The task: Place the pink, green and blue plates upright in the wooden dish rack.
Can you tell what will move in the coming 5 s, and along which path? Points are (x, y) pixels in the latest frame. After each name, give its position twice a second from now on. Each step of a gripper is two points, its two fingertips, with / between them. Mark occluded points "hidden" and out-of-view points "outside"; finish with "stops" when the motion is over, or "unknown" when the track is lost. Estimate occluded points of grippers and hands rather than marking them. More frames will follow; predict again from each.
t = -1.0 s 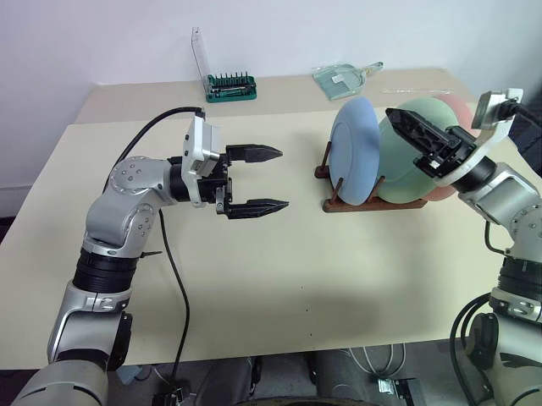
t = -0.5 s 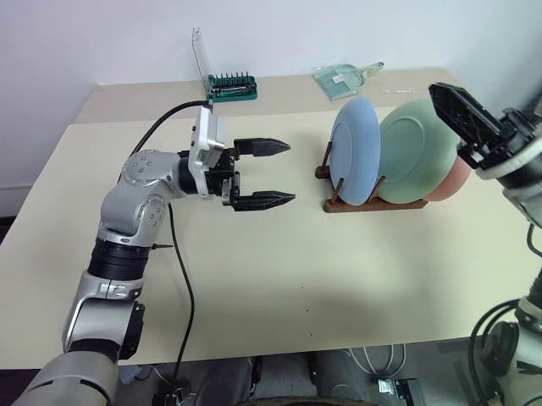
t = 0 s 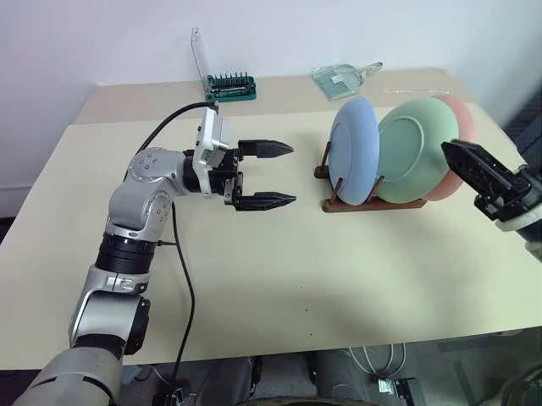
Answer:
green plate: (414, 151) (414, 151) (414, 151) (414, 151) (414, 151) (414, 151) (413, 151) (412, 151) (407, 150) (398, 148) (398, 149)
left gripper: (294, 150)/(296, 198) (290, 149)/(293, 197) (289, 148)/(291, 197) (289, 147)/(292, 196) (288, 147)/(291, 196) (287, 147)/(289, 196) (286, 146)/(289, 195) stops
right gripper: (441, 145)/(452, 140) (435, 184)/(454, 180) (420, 183)/(440, 178) (421, 186)/(443, 181) (419, 188)/(442, 182) (419, 188)/(439, 184) (425, 192)/(437, 188) (430, 195)/(434, 193) (420, 164)/(425, 162) (410, 141)/(415, 139) (417, 158)/(421, 155)

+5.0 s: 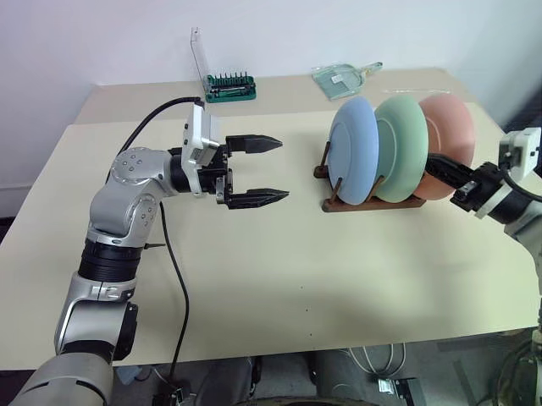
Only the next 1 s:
left gripper: (283, 144)/(290, 193) (278, 141)/(285, 187) (257, 136)/(265, 179)
right gripper: (417, 158)/(421, 155) (505, 99)/(511, 93) (428, 211)/(433, 167)

